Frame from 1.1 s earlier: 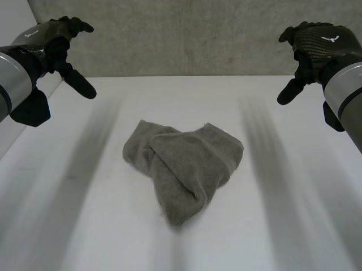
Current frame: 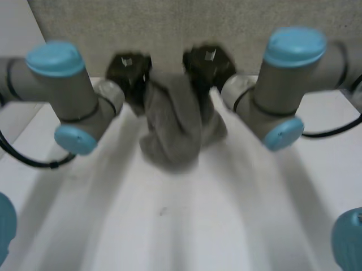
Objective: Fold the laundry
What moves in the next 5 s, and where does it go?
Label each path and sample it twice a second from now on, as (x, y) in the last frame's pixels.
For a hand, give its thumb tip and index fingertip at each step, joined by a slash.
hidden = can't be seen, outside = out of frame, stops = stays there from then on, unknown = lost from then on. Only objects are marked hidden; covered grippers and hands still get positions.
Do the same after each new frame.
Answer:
gray towel: (176, 119) (199, 168) (200, 182) (199, 183) (198, 183) (195, 144) (190, 90) (187, 121) (190, 177) (194, 170) (196, 125)
left hand: (144, 93)/(149, 82) (133, 192)/(145, 171) (119, 189)/(136, 146) (115, 174)/(122, 133) (130, 178)/(137, 149) (115, 109)/(122, 96) (100, 62)/(107, 53) (103, 156)/(111, 141) (89, 213)/(104, 193) (103, 174)/(115, 156) (114, 106)/(120, 91)
right hand: (199, 92)/(191, 78) (236, 203)/(216, 186) (256, 185)/(235, 155) (253, 187)/(228, 154) (250, 184)/(225, 160) (261, 115)/(249, 101) (280, 70)/(269, 54) (278, 159)/(261, 138) (308, 206)/(281, 185) (288, 168)/(269, 150) (270, 104)/(262, 88)

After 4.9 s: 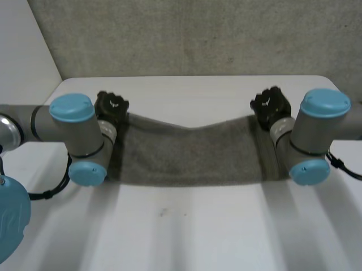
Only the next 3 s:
gray towel: (197, 152) (195, 14) (187, 147) (193, 146) (196, 147) (191, 150) (191, 150)
left hand: (120, 123)/(127, 109) (89, 40)/(94, 17) (109, 185)/(119, 173) (113, 155)/(121, 140) (116, 130)/(124, 106) (81, 122)/(99, 75) (89, 143)/(102, 97)
right hand: (261, 121)/(253, 106) (304, 36)/(297, 14) (291, 176)/(271, 156) (277, 143)/(263, 125) (269, 119)/(259, 91) (286, 142)/(266, 97) (295, 173)/(275, 130)

